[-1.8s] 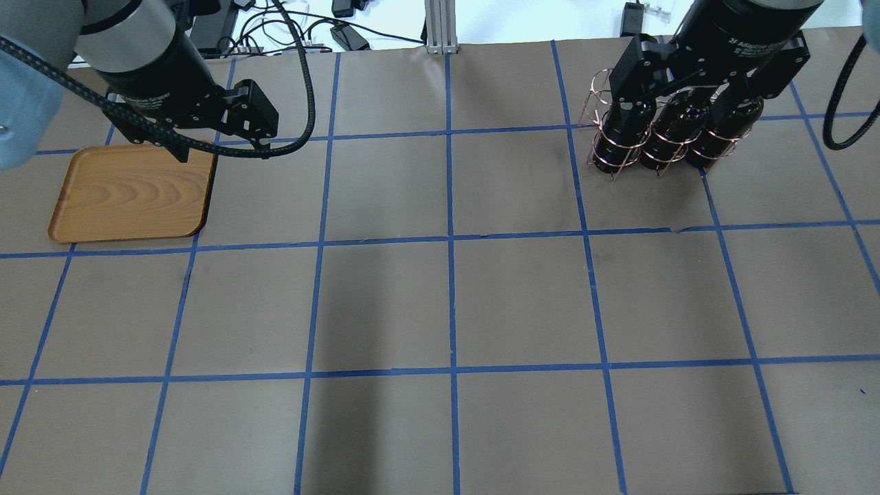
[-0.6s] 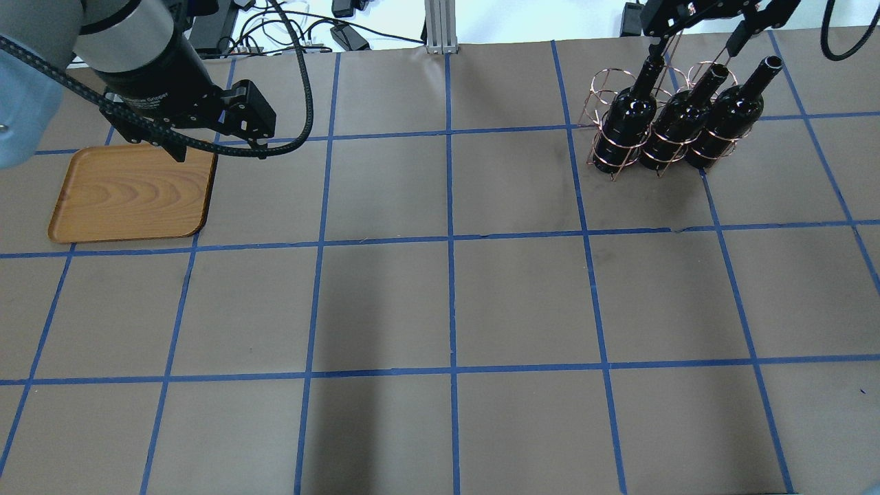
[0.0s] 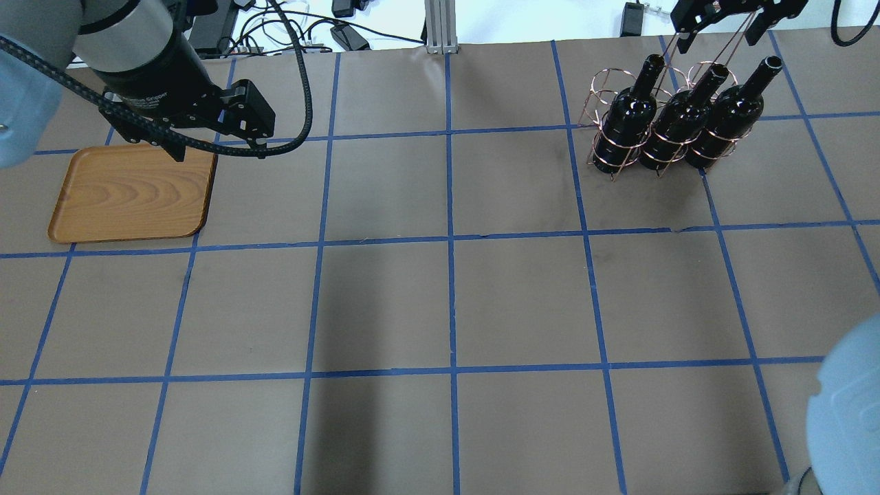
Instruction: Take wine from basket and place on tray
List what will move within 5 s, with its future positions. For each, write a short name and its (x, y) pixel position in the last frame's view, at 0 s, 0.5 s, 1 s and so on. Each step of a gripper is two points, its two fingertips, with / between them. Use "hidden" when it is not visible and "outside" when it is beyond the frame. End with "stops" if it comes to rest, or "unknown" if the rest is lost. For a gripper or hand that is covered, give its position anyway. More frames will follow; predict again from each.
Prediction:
dark wine bottle: (681, 121) (681, 121) (681, 121) (682, 122) (683, 123) (683, 124) (683, 124) (692, 112) (703, 102) (690, 149) (667, 190)
robot's left gripper: (185, 154)/(260, 151) (186, 155)/(260, 151) (186, 155)/(260, 151) (186, 154)/(260, 151) (184, 154)/(259, 151) (183, 154)/(257, 151) (183, 155)/(257, 151) (184, 155)/(258, 152) (181, 150)/(255, 147) (167, 148)/(241, 144) (143, 138)/(216, 135)
robot's right gripper: (686, 51)/(749, 42) (683, 79)/(737, 72) (682, 87)/(724, 81) (703, 76)/(709, 75) (713, 64)/(716, 63) (694, 78)/(727, 71) (695, 97)/(721, 92) (702, 93)/(722, 89) (735, 57)/(760, 52) (755, 81)/(783, 77) (665, 154)/(691, 154)

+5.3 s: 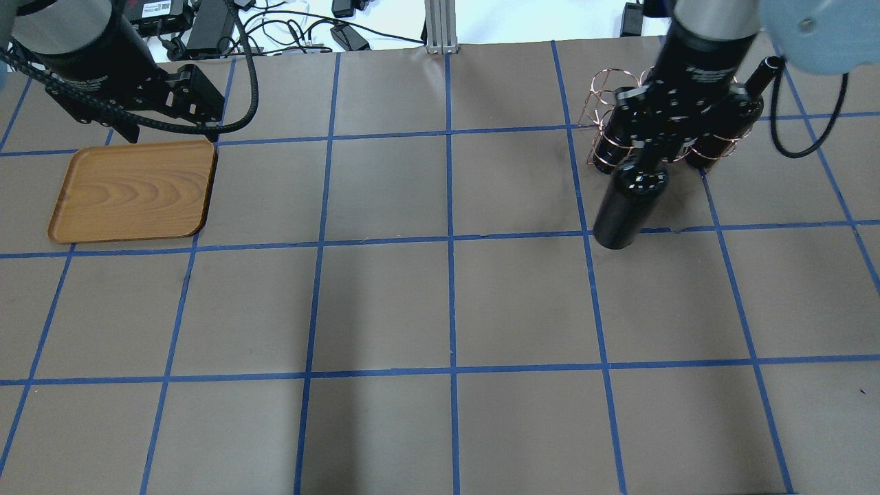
dark wine bottle: (631, 198) (434, 242) (381, 252) (347, 257) (316, 261) stops
robot's left gripper: (130, 135)/(203, 137) (102, 130)/(175, 131) (69, 132)/(143, 133) (66, 133)/(140, 135) (66, 135)/(140, 137) (67, 135)/(141, 137) (71, 136)/(144, 136) (72, 136)/(145, 137) (72, 136)/(145, 137) (73, 142)/(145, 143) (96, 148)/(166, 148)
robot's right gripper: (550, 177)/(575, 178) (407, 218)/(429, 222) (318, 236)/(338, 243) (292, 245)/(312, 253) (287, 242)/(307, 249) (288, 242)/(307, 249) (287, 240)/(306, 247) (289, 240)/(308, 248) (285, 243)/(319, 256) (293, 207)/(352, 230) (420, 164)/(490, 180)

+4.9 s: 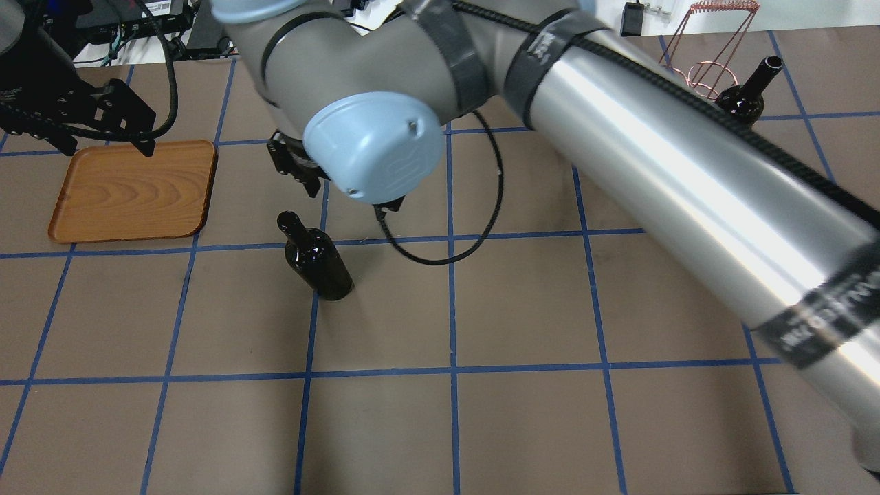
dark wine bottle: (316, 261) (316, 261) (316, 261) (316, 261) (316, 261) (316, 261) (316, 261) (316, 261) (319, 260) (292, 226) (211, 175)
robot's left gripper: (86, 148)/(157, 148) (144, 161)/(213, 161) (220, 198)/(287, 198) (250, 218)/(313, 216) (262, 230)/(317, 229) (272, 236)/(313, 235) (281, 237)/(309, 236) (281, 234)/(310, 233) (286, 233)/(307, 232) (262, 202)/(284, 202) (171, 133)/(193, 132)
robot's right gripper: (386, 175)/(453, 192) (556, 116)/(633, 124) (655, 87)/(738, 87) (654, 101)/(735, 101) stops

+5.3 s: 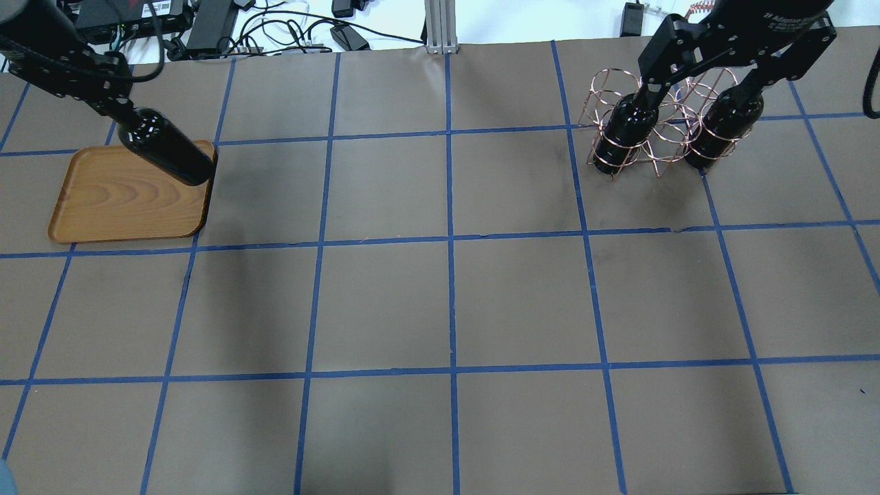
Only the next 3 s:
dark wine bottle: (161, 143) (104, 153) (92, 161) (100, 157) stops
robot's left gripper: (96, 107)/(117, 107) (42, 114)/(61, 114) (35, 129)/(53, 129) (31, 130)/(59, 128) (8, 109)/(65, 104) (73, 90)/(141, 81) (147, 117)/(219, 115)

